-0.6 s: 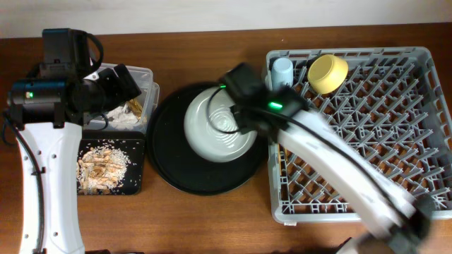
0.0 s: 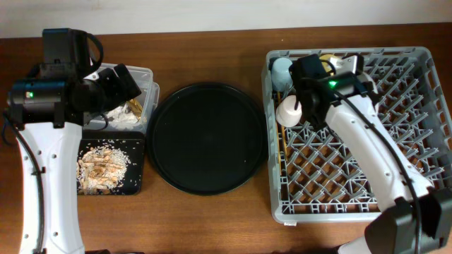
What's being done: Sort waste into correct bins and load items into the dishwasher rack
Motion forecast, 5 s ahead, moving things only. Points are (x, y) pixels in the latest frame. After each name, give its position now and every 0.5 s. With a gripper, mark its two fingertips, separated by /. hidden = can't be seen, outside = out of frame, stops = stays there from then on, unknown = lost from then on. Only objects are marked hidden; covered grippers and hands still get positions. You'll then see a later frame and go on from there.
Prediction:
grey plate: (351, 97) (347, 95) (344, 95) hidden (331, 119) stops
robot's right gripper: (375, 99)/(375, 99) (369, 95)/(370, 95) (364, 89)/(364, 89) (347, 98)/(350, 97) (315, 100)/(335, 96) (269, 104)/(304, 98) (269, 104)/(304, 98) (368, 132)/(422, 125) (410, 173)/(448, 184) (338, 144)/(371, 151) (318, 154)/(356, 151)

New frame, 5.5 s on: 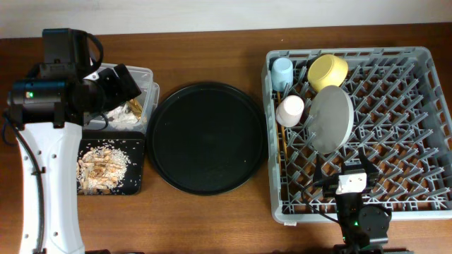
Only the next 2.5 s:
robot's left gripper: (97, 107)/(133, 85) (97, 106)/(133, 85) (115, 172)/(156, 160) (112, 148)/(144, 146) (124, 159)/(162, 163) (123, 159)/(162, 164)

